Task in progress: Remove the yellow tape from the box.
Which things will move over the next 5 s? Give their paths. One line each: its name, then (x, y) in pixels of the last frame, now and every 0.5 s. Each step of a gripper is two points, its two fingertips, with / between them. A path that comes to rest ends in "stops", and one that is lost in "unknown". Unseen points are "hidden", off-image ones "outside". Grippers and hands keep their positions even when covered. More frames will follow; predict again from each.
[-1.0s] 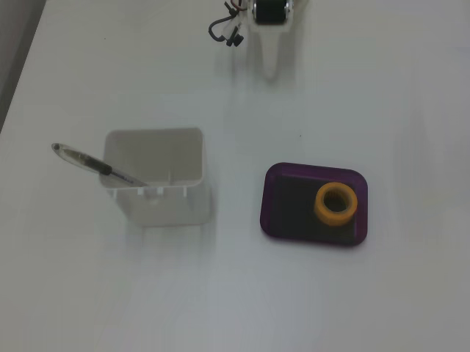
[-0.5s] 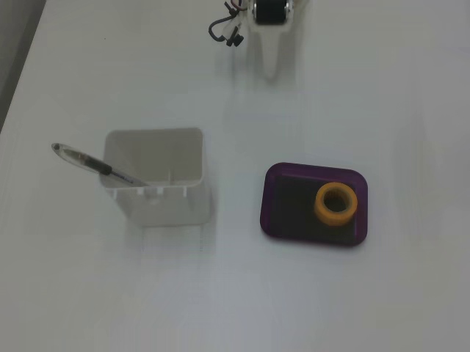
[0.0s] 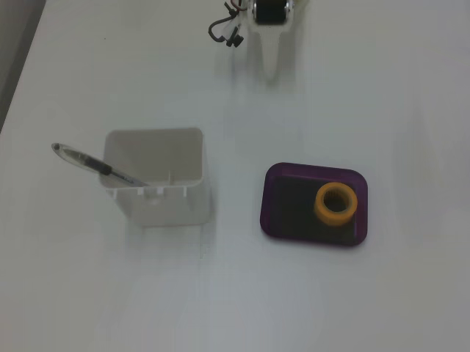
yellow tape roll: (336, 204) (336, 204) (336, 204) (336, 204) (336, 204) (336, 204) (329, 200) (326, 177) (308, 153) (278, 128) (284, 125)
shallow purple box: (314, 204) (314, 204) (314, 204) (314, 204) (314, 204) (314, 204) (316, 215) stops
gripper: (270, 71)/(270, 71) (269, 61)/(269, 61) (268, 71)/(271, 74) (315, 146)/(325, 156) (321, 179)/(330, 189) (319, 183)/(328, 193) (321, 190)/(321, 191) (332, 177)/(332, 178) (275, 160)/(275, 161) (277, 120)/(277, 121) (281, 117)/(281, 117)

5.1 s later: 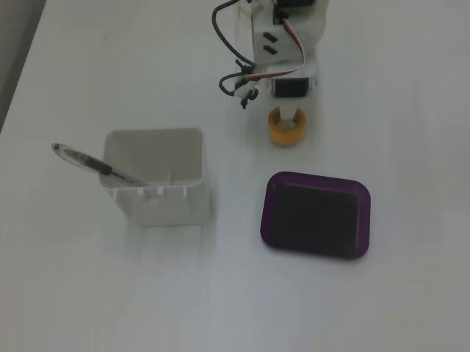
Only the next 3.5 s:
gripper: (285, 117)/(285, 118) (284, 107)/(285, 121) (286, 48)/(287, 55) (274, 68)/(274, 72) (273, 77)/(272, 81) (273, 75)/(273, 75) stops

